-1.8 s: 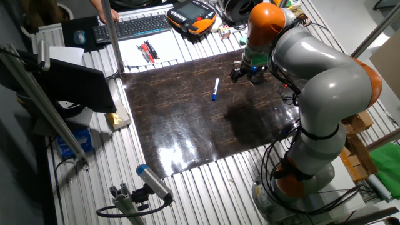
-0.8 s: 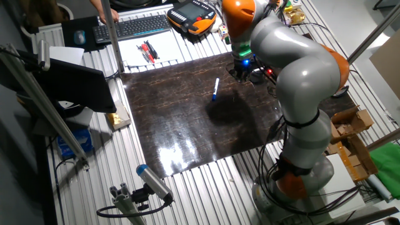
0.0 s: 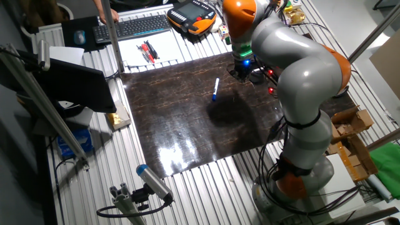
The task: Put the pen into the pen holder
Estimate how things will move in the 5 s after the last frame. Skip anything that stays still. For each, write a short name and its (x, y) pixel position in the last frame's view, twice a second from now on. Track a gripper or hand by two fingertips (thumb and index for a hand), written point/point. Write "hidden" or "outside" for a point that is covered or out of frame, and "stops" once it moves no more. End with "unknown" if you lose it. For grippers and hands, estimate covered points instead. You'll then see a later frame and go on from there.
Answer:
gripper: (242, 81)/(242, 81) (242, 81)/(242, 81) (241, 81)/(241, 81) (241, 81)/(241, 81) (235, 79)/(235, 79) (223, 83)/(223, 83) (219, 85)/(220, 85) (217, 86)/(220, 86) stops

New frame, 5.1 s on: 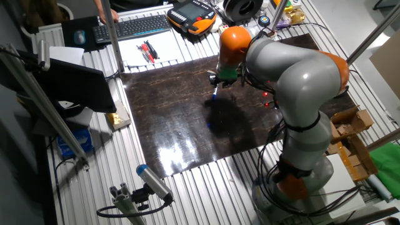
gripper: (215, 86)/(221, 86) (210, 88)/(218, 89) (209, 91)/(216, 92) (209, 92)/(216, 93) stops

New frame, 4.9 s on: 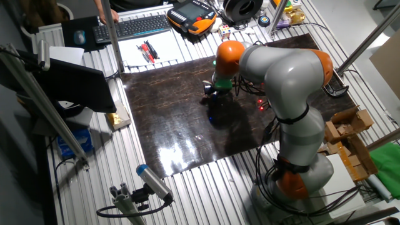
white marker pen with blue cap: (216, 89) (216, 89) (216, 89) (216, 89) (216, 89) (217, 87) (222, 82) (229, 77) (235, 74) (239, 72) (240, 71)
gripper: (208, 95)/(216, 95) (208, 95)/(216, 95) (210, 95)/(216, 95) (211, 95)/(215, 95) (212, 95)/(214, 96) (212, 94)/(214, 94) (217, 89)/(219, 88) (227, 80)/(230, 79) (233, 78)/(236, 77) (237, 78)/(239, 77) (239, 77)/(241, 76)

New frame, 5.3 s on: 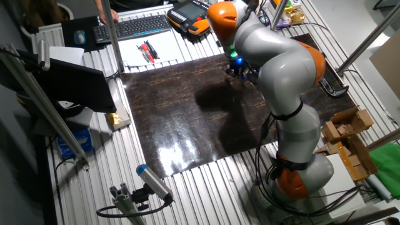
white marker pen with blue cap: (241, 71) (242, 71) (242, 71) (241, 71) (243, 71) (250, 68) (257, 65) hidden hidden hidden hidden
gripper: (239, 77)/(241, 75) (239, 77)/(241, 75) (239, 77)/(241, 75) (239, 77)/(241, 75) (241, 75)/(243, 74) (251, 72)/(253, 70) (259, 68)/(261, 66) (264, 67)/(266, 65) (264, 67)/(266, 65) (266, 68)/(267, 66) (266, 70)/(268, 69)

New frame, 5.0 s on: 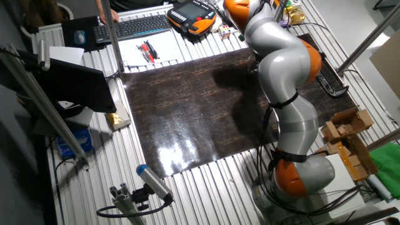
human hand: (104, 23)/(116, 21) (104, 23)/(116, 21) (104, 23)/(116, 21) (104, 23)/(116, 21) (104, 23)/(116, 21) (104, 23)/(116, 21) (104, 23)/(116, 21) (104, 23)/(116, 21) (104, 23)/(116, 21) (104, 23)/(116, 21) (112, 22)/(124, 21)
gripper: (266, 70)/(268, 69) (266, 71)/(267, 69) (264, 72)/(266, 70) (264, 72)/(265, 70) (263, 72)/(265, 70) (262, 72)/(264, 70) (262, 72)/(264, 69) (261, 68)/(263, 66) (257, 63)/(257, 63) (253, 63)/(253, 63) (249, 68)/(249, 68)

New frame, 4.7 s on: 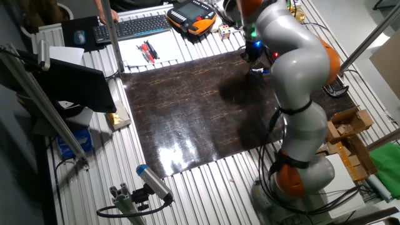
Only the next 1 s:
human hand: (104, 23)/(116, 21) (118, 21)/(129, 21) (132, 19)/(141, 22)

